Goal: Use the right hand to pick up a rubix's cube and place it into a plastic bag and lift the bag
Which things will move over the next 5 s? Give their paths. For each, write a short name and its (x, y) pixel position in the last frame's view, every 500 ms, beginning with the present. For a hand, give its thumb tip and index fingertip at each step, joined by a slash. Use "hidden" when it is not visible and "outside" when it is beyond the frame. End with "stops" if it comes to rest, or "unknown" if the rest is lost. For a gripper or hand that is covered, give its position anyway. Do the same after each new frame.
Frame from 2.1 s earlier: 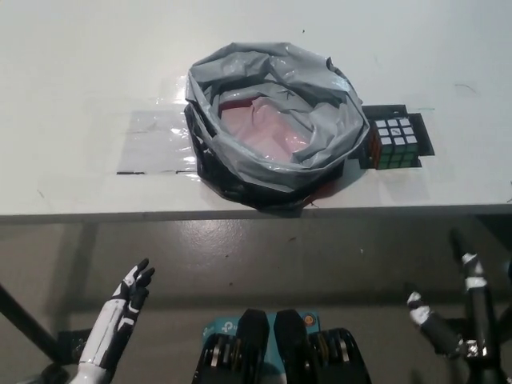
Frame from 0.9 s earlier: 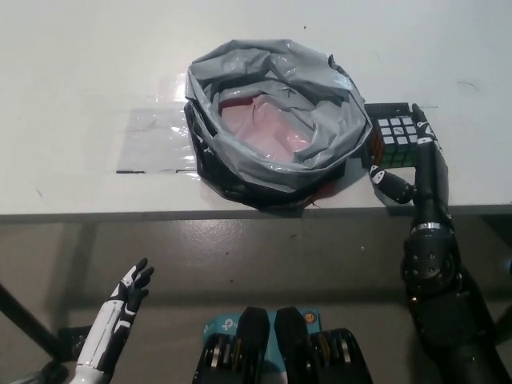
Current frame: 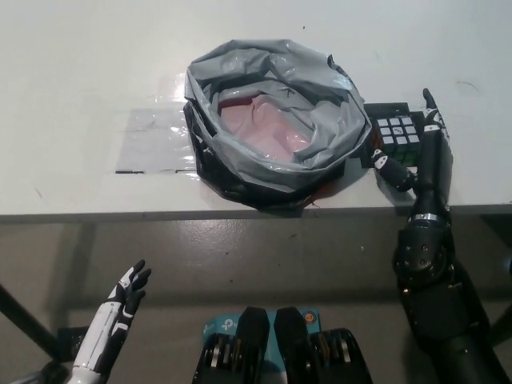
Rubik's cube: (395, 142) (395, 142) (394, 141) (394, 141) (394, 140) (397, 139) (415, 134) (422, 133) (434, 124) (443, 82) (425, 11)
left hand: (143, 291)/(143, 261) (142, 292)/(144, 261) (145, 294)/(147, 262) (149, 299)/(148, 262) (152, 299)/(149, 262) (151, 299)/(149, 262) (151, 299)/(149, 262) (150, 295)/(149, 258) (157, 298)/(149, 259) (161, 301)/(150, 262) (160, 305)/(150, 266)
right hand: (375, 150)/(426, 90) (371, 155)/(421, 98) (369, 154)/(419, 101) (368, 143)/(419, 90) (367, 142)/(416, 93) (371, 142)/(414, 101) (400, 112)/(414, 109) (410, 110)/(426, 108) (437, 102)/(467, 106) (460, 63)/(481, 75) (450, 0)/(461, 0)

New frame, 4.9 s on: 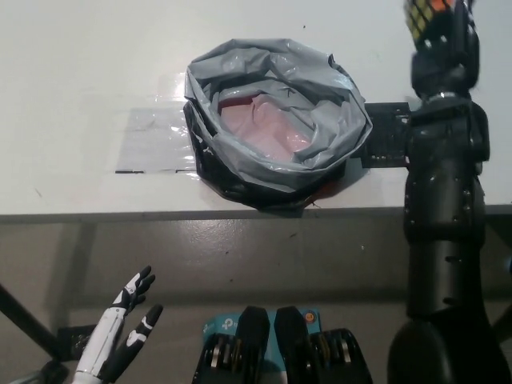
Rubik's cube: (434, 10) (362, 23) (326, 46) (309, 43) (271, 87) (248, 110) (243, 110) (243, 110) (244, 110) (246, 110) (250, 110)
grey and black plastic bag: (276, 124) (276, 124) (279, 124) (281, 123) (282, 123) (282, 122) (282, 122) (282, 122) (282, 122) (287, 121) (287, 117)
left hand: (161, 306)/(150, 266) (158, 302)/(151, 264) (161, 301)/(154, 262) (166, 302)/(158, 262) (172, 302)/(160, 259) (173, 307)/(160, 265) (173, 314)/(161, 272) (175, 320)/(162, 278) (176, 324)/(161, 283) (179, 325)/(162, 282) (184, 327)/(164, 281)
right hand: (462, 0)/(472, 0) (375, 0)/(387, 2) (322, 23)/(337, 17) (293, 25)/(304, 14) (262, 40)/(295, 3) (256, 60)/(300, 0) (279, 55)/(325, 0) (320, 54)/(360, 0) (334, 106)/(364, 54) (344, 120)/(367, 89) (363, 90)/(375, 78)

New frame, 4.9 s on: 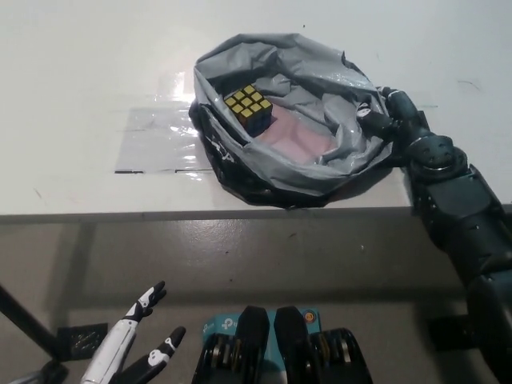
Rubik's cube: (249, 110) (254, 110) (252, 98) (215, 43) hidden hidden hidden hidden (242, 112) (244, 116) (245, 116)
grey and black plastic bag: (290, 120) (278, 103) (258, 68) (222, 28) (198, 3) (209, 30) (200, 2) (212, 21) (242, 84) (256, 101) (264, 100)
left hand: (184, 327)/(164, 282) (184, 326)/(165, 281) (185, 321)/(166, 274) (180, 317)/(166, 271) (179, 309)/(167, 263) (178, 307)/(168, 260) (177, 308)/(168, 262) (175, 306)/(170, 261) (175, 307)/(172, 262) (172, 306)/(172, 262) (171, 313)/(175, 269)
right hand: (365, 102)/(377, 90) (355, 45)/(370, 30) (333, 0)/(346, 0) outside outside outside outside outside (283, 8)/(308, 1) (292, 46)/(325, 17) (323, 17)/(349, 4)

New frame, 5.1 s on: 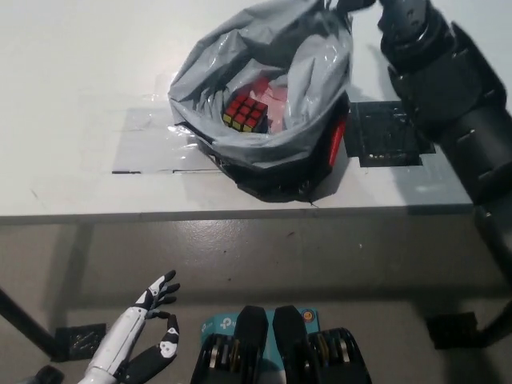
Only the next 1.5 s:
grey and black plastic bag: (265, 100) (284, 99) stops
left hand: (171, 314)/(175, 271) (179, 298)/(177, 255) (180, 279)/(177, 235) (181, 241)/(176, 201)
right hand: (330, 7)/(354, 0) outside outside (430, 113)/(510, 12)

